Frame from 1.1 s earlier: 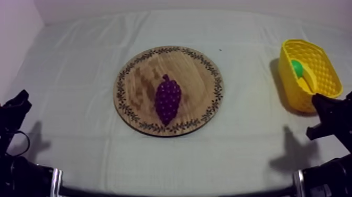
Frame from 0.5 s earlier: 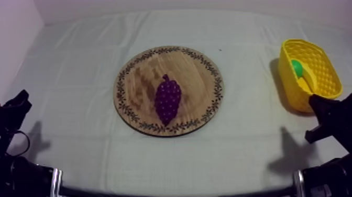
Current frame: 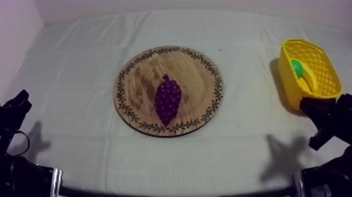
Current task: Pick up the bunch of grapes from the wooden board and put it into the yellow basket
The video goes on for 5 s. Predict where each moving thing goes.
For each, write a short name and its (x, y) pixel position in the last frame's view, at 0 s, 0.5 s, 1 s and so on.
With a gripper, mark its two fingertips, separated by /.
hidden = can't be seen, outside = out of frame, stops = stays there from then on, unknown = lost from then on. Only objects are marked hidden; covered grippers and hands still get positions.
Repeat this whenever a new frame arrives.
purple bunch of grapes: (168, 100) (168, 100) (168, 100) (168, 100) (168, 100) (168, 100) (168, 100) (168, 100) (169, 99) (196, 76) (230, 48)
robot's right gripper: (306, 103)/(306, 103) (293, 73)/(293, 72) (226, 54)/(226, 53) (186, 53)/(188, 53) (167, 51)/(197, 43) (162, 74)/(203, 61) (154, 94)/(191, 80) (156, 102)/(190, 89) (162, 100)/(186, 91) (159, 70)/(187, 62) (179, 20)/(210, 14)

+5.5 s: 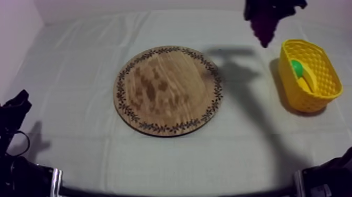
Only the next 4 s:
purple bunch of grapes: (265, 20) (323, 45) (328, 61) (309, 81) stops
robot's right gripper: (249, 19)/(275, 17) (310, 42)/(332, 43) (317, 59)/(337, 61) (297, 70)/(322, 70) (296, 64)/(325, 63) (311, 57)/(329, 57) (323, 59)/(329, 59) (329, 76)/(329, 76) (319, 98)/(319, 98)

